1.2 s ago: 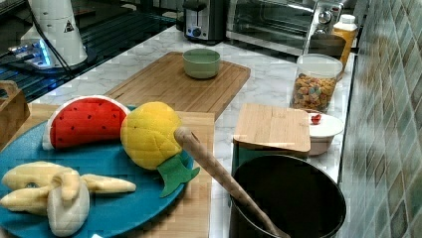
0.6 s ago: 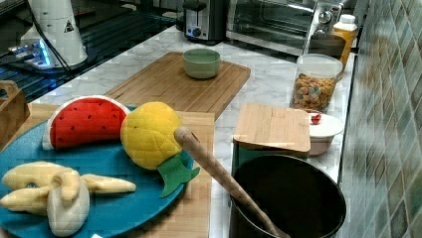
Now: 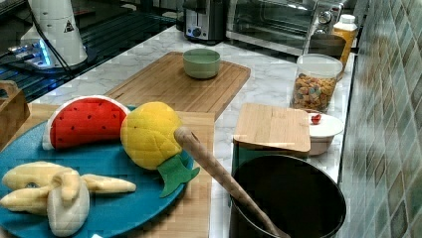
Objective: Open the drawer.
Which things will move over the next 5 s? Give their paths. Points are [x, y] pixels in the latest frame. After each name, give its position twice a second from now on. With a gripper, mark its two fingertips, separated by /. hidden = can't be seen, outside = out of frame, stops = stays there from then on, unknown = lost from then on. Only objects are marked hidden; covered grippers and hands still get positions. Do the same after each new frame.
black robot gripper: outside outside [161, 63]/[172, 48] [145, 80]/[158, 64] [148, 90]/[156, 75] [136, 103]/[149, 88] [125, 116]/[143, 102] [117, 127]/[137, 113] [115, 128]/[136, 115] [120, 116]/[140, 104] [125, 105]/[144, 92]

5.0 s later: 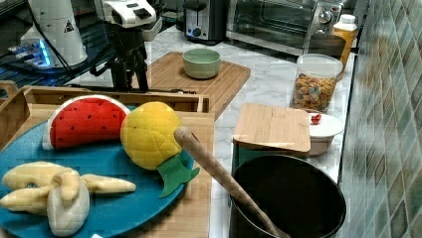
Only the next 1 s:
wooden drawer: [105, 122] [114, 107] [123, 93]
black robot gripper: [125, 105]/[144, 92] [133, 91]/[152, 79] [141, 78]/[160, 66]

